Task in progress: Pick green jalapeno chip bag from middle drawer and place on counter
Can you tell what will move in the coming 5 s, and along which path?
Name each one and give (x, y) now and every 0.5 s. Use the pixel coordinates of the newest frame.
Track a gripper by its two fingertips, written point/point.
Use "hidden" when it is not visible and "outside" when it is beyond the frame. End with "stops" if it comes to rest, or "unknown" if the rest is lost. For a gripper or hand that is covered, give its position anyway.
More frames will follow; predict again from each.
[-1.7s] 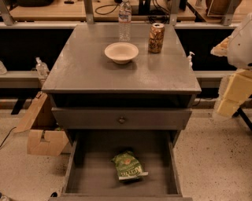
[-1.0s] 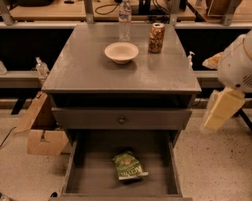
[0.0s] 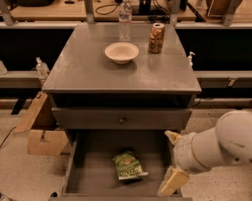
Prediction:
robot gripper: (166, 132)/(160, 194) (162, 138)/(152, 192) (155, 143)/(144, 193) (148, 146)/(135, 192) (141, 143)/(127, 181) (135, 145)/(121, 179) (127, 150)/(115, 175) (121, 155)/(113, 171) (119, 159)/(113, 171) (118, 161)/(114, 171) (124, 156)/(120, 165)

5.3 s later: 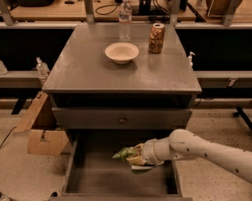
green jalapeno chip bag: (137, 159) (135, 159) (135, 159) (130, 151) (129, 135) (127, 113) (119, 79) (109, 54) (104, 40) (104, 42) (103, 44)
robot gripper: (130, 150)/(127, 159) (128, 150)/(125, 159) (128, 149)/(124, 159) (122, 141)/(118, 151) (120, 124)/(116, 135) (116, 101)/(112, 112) (107, 69)/(102, 80) (97, 43)/(94, 54) (94, 29)/(91, 39) (96, 31)/(92, 42) (96, 33)/(92, 44)

